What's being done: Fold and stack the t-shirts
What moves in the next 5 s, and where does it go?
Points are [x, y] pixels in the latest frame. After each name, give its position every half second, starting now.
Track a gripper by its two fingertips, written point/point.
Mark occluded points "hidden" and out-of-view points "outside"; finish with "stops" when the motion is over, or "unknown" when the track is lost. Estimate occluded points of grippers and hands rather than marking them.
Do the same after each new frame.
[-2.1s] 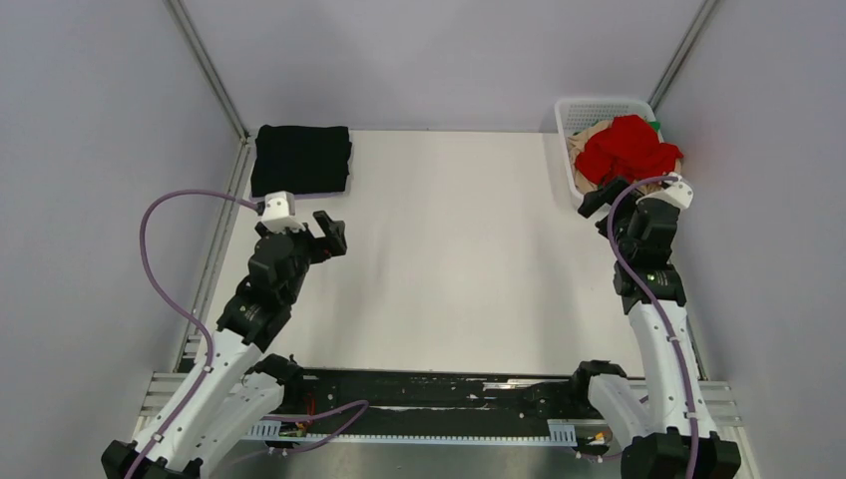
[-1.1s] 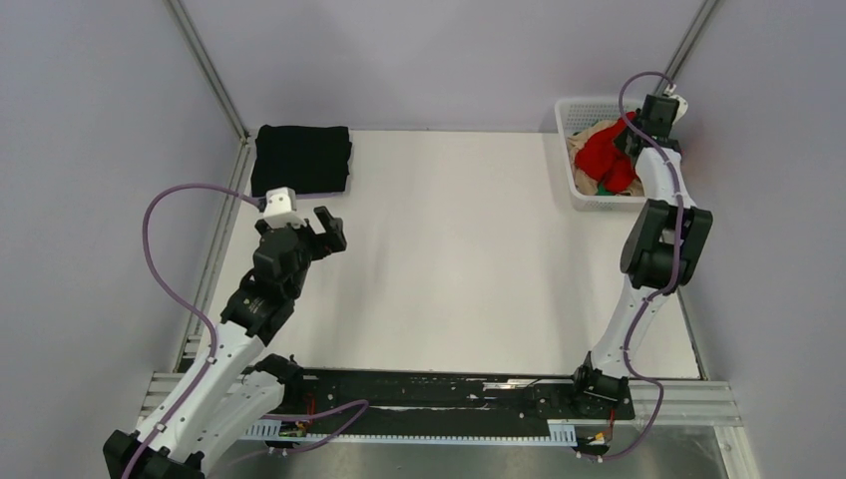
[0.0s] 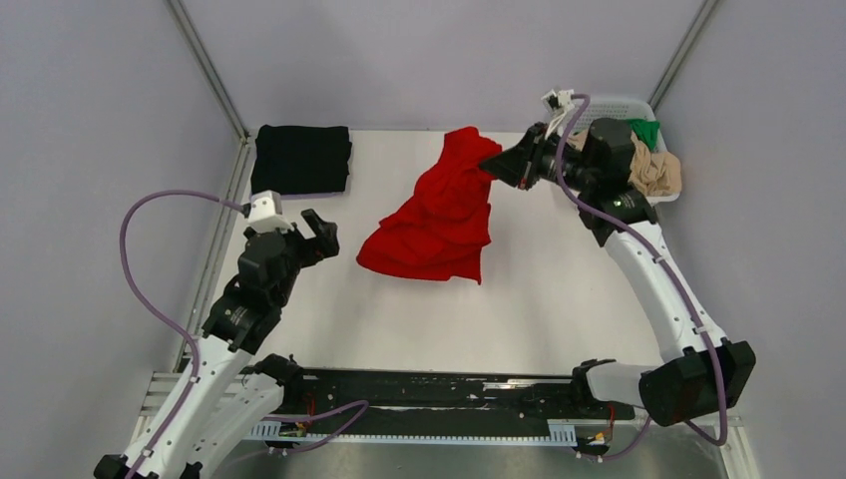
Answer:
red t-shirt: [438, 221] [453, 250] [454, 250] [455, 250] [453, 244] [443, 190] [424, 246] [423, 261] stops
robot's left gripper: [297, 234]/[334, 223] [327, 249]/[362, 241] [359, 262]/[388, 256] [393, 250]/[397, 249] [389, 241]/[389, 241] [338, 171]/[338, 171] [290, 163]/[290, 163] [334, 203]/[356, 199] [331, 186]/[366, 178] [329, 329]/[365, 320] [334, 340]/[358, 329]
robot's right gripper: [482, 161]/[484, 160] [523, 230]/[559, 239] [488, 229]/[525, 230] [477, 209]/[507, 208] [506, 228]/[507, 228] [543, 161]/[545, 161] [552, 193]/[553, 192] [508, 207]/[539, 210] [522, 196]/[561, 207] [508, 263]/[543, 274] [504, 270]/[539, 282]

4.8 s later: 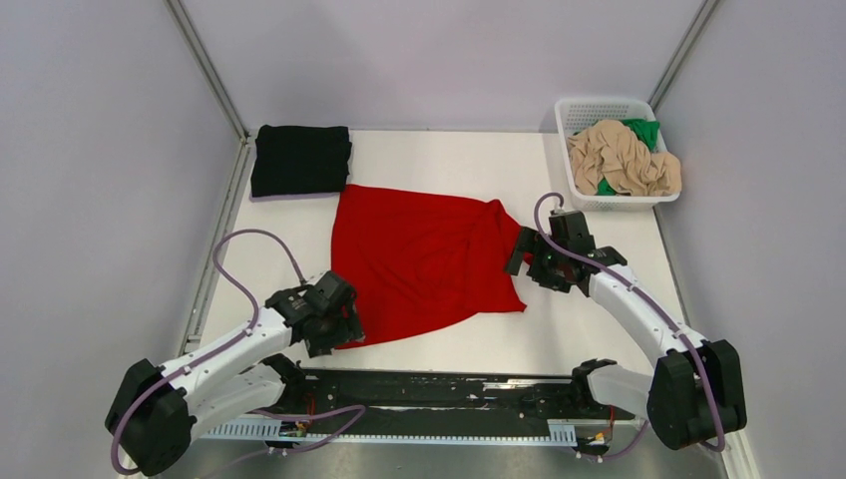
red t-shirt: [423, 261] [423, 259] [423, 259] [423, 257] [437, 229] [443, 192] [450, 177] [451, 235] [458, 265] [467, 265] [473, 263]
robot's left gripper: [331, 350]/[360, 338] [353, 324]/[356, 323] [354, 323]/[354, 323] [353, 316]/[353, 316] [339, 247]/[339, 247] [323, 156]/[323, 156] [246, 72]/[246, 72] [255, 89]/[255, 89] [341, 163]/[343, 163] [335, 152]/[368, 143] [377, 251]/[407, 246]
robot's right gripper: [504, 270]/[539, 282] [505, 270]/[539, 282] [505, 303]/[529, 310] [512, 301]/[513, 301] [549, 226]/[550, 227] [580, 165]/[581, 165] [701, 135]/[703, 134] [688, 128]/[689, 128] [565, 157]/[566, 158] [520, 151]/[552, 163] [518, 269]/[549, 290]

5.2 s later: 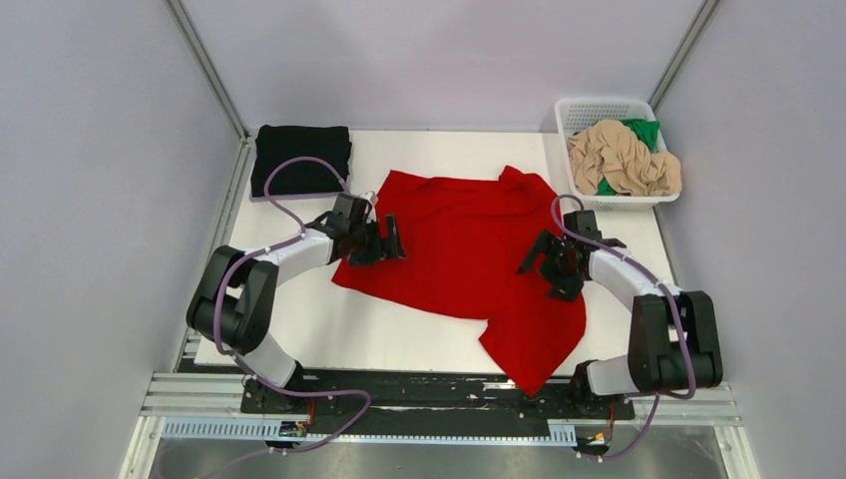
red t-shirt: [473, 263] [465, 234] [465, 225] [465, 225] [465, 225] [465, 225] [464, 225] [461, 226] [463, 215] [465, 202] [471, 191]
robot's left gripper: [375, 262]/[405, 255] [371, 240]/[396, 227] [334, 241]/[366, 230] [324, 276]/[349, 265] [341, 265]/[354, 259] [349, 255]/[353, 253] [349, 256]/[349, 256] [340, 267]/[340, 267] [340, 267]/[340, 267] [341, 241]/[341, 241] [319, 139]/[319, 139]
robot's right gripper: [517, 272]/[548, 294] [509, 212]/[538, 230] [514, 225]/[548, 240] [522, 244]/[557, 259] [526, 246]/[561, 261] [528, 254]/[563, 270] [531, 282]/[567, 301] [519, 313]/[547, 323] [525, 318]/[533, 321] [546, 262]/[547, 263] [621, 166]/[622, 166]

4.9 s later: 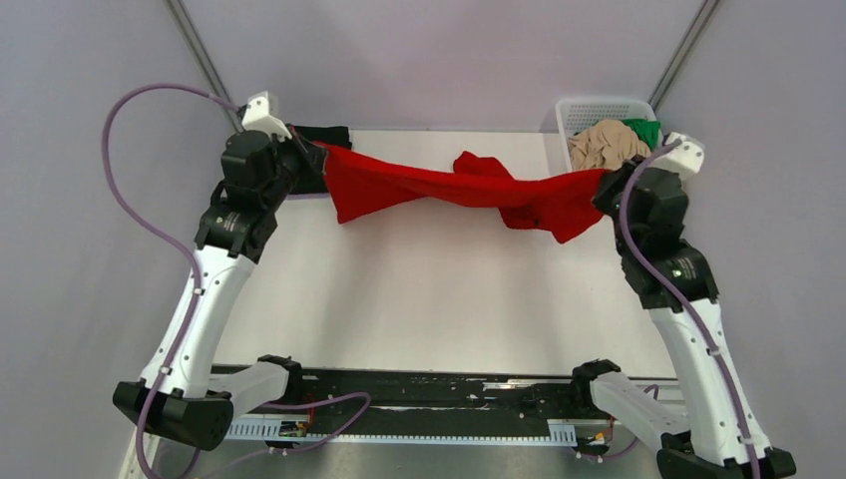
red t-shirt: [467, 191] [503, 196] [485, 280] [450, 301] [450, 306] [449, 291] stops
robot's left gripper: [324, 149]/[324, 149] [257, 107]/[257, 107] [233, 137]/[233, 137] [311, 203]/[311, 203] [326, 211]/[326, 211] [308, 195]/[338, 182] [338, 212]/[368, 200] [345, 245]/[375, 234] [338, 247]/[368, 235] [336, 236]/[367, 224] [343, 227]/[373, 216]
robot's right gripper: [608, 176]/[609, 177] [729, 130]/[731, 131] [747, 142]/[750, 142] [572, 171]/[573, 171] [534, 190]/[535, 190] [513, 171]/[544, 182] [486, 205]/[517, 217] [476, 201]/[505, 212] [460, 172]/[487, 182] [461, 158]/[490, 168] [505, 217]/[539, 230]

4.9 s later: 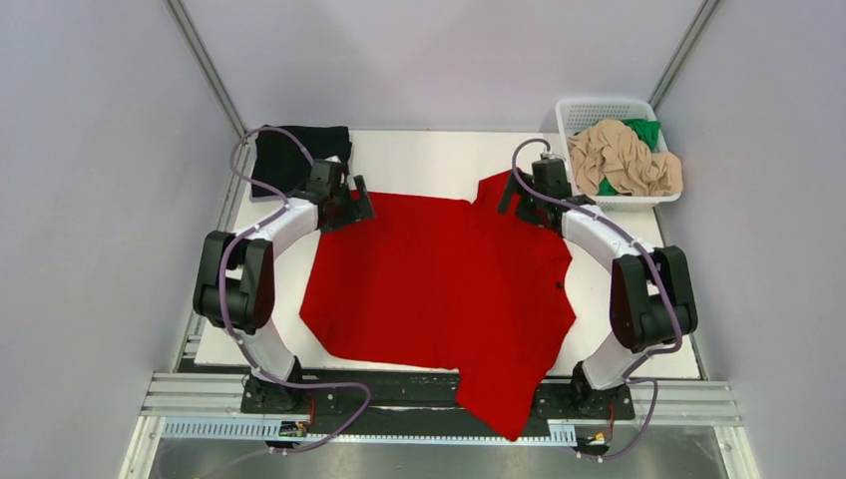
red t-shirt: [449, 288] [450, 282] [453, 263] stops
robot's left gripper: [341, 226]/[372, 215] [340, 220]/[369, 207] [340, 205]/[369, 192] [351, 234]/[386, 228] [335, 305]/[370, 294] [304, 332]/[339, 316] [312, 338]/[340, 312] [320, 322]/[323, 320] [328, 313]/[328, 313] [332, 311]/[332, 311] [325, 314]/[325, 314]
robot's right gripper: [501, 207]/[535, 219] [510, 208]/[542, 220] [512, 181]/[541, 195] [509, 198]/[543, 209] [505, 234]/[538, 246] [509, 234]/[542, 246] [510, 233]/[544, 245] [515, 232]/[549, 245] [507, 264]/[545, 273] [493, 373]/[519, 369] [504, 385]/[518, 384]

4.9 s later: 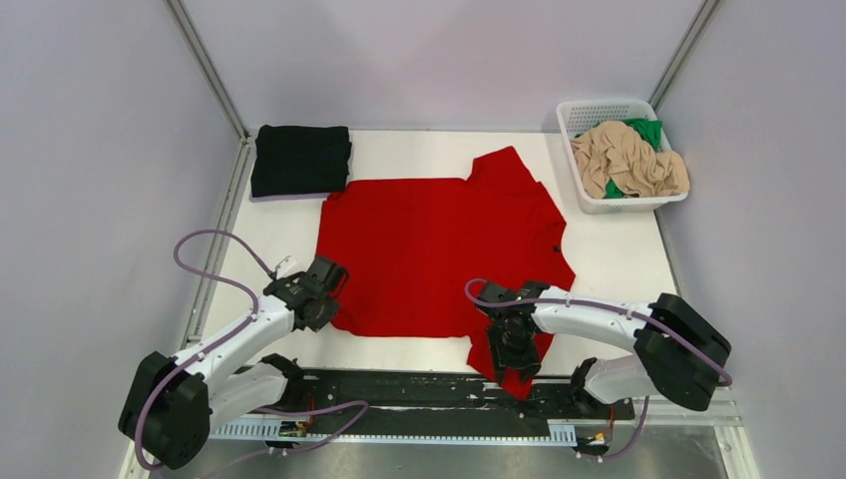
red t-shirt: [453, 263] [453, 258] [450, 247] [449, 235] [446, 228] [446, 225] [446, 225] [446, 225] [446, 244] [444, 276] [443, 278]
robot's left gripper: [326, 315]/[326, 315] [323, 312]/[323, 312] [330, 285]/[330, 285] [324, 259]/[324, 259] [325, 250]/[325, 250] [325, 244]/[331, 239] [299, 208]/[325, 184] [345, 252]/[373, 235] [343, 265]/[372, 249] [336, 307]/[367, 291] [321, 252]/[352, 235]
robot's right gripper: [500, 383]/[519, 382] [510, 382]/[511, 382] [505, 307]/[506, 307] [512, 254]/[513, 254] [514, 224]/[515, 224] [508, 204]/[510, 204] [504, 184]/[541, 187] [499, 245]/[533, 253] [506, 267]/[540, 280] [518, 308]/[554, 328] [520, 267]/[555, 286]

